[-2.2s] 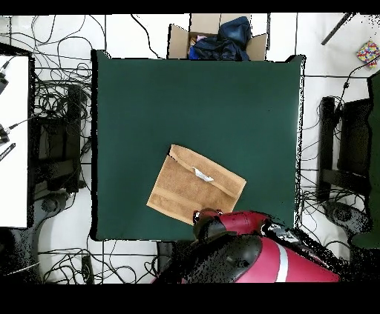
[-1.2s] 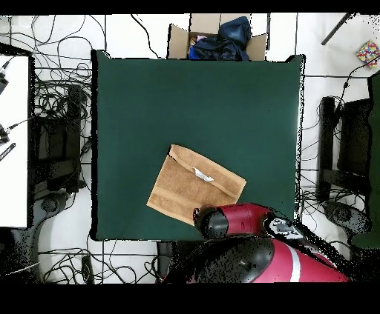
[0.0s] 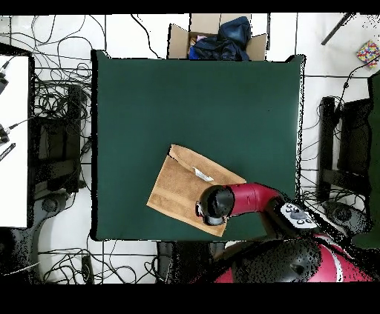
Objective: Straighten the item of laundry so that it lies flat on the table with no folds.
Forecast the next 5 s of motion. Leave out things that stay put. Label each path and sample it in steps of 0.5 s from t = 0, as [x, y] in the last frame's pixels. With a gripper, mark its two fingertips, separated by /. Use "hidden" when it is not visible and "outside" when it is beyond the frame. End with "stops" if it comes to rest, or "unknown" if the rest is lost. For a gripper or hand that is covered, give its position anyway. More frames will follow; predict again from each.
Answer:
gripper: [200, 211]/[210, 210] [202, 208]/[212, 207] [211, 195]/[220, 194] [214, 188]/[223, 188] [212, 187]/[222, 186] [212, 186]/[222, 185] stops

